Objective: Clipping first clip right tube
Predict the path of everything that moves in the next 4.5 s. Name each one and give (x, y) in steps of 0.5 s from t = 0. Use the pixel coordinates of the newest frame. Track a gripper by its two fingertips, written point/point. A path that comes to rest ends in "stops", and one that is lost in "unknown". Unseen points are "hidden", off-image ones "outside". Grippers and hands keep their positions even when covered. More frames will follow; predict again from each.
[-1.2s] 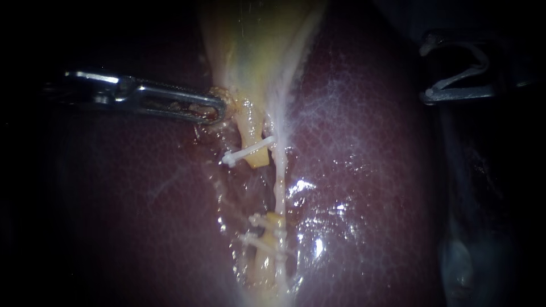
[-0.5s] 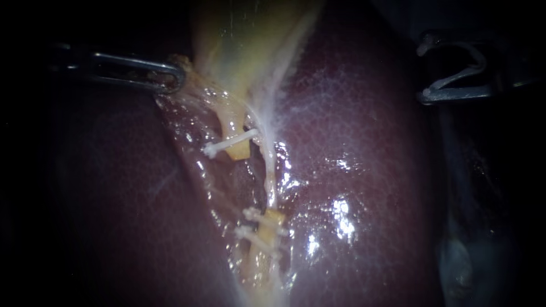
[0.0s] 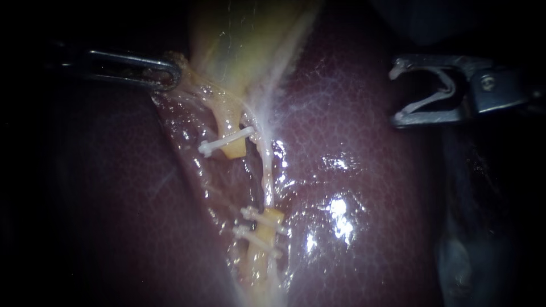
white surgical clip: (424, 91) (375, 147) (337, 192) (318, 212) (304, 221) (289, 228) (271, 246) (264, 251) (260, 252) (256, 253)
thin pale tube: (268, 189) (268, 189) (268, 189) (268, 189) (266, 189) (263, 190) (259, 194) (256, 197) stops
clipped yellow duct stump: (262, 241) (262, 241) (262, 241) (261, 241) (260, 242) (252, 245) (237, 253) (230, 263) (229, 267) (230, 269)
right gripper: (395, 62)/(392, 124) (348, 120)/(345, 177) (311, 168)/(308, 222) (292, 189)/(291, 243) (278, 199)/(274, 249) (263, 209)/(258, 256) (244, 226)/(239, 278) (232, 234)/(235, 288) (226, 241)/(231, 284) (220, 249)/(226, 277)

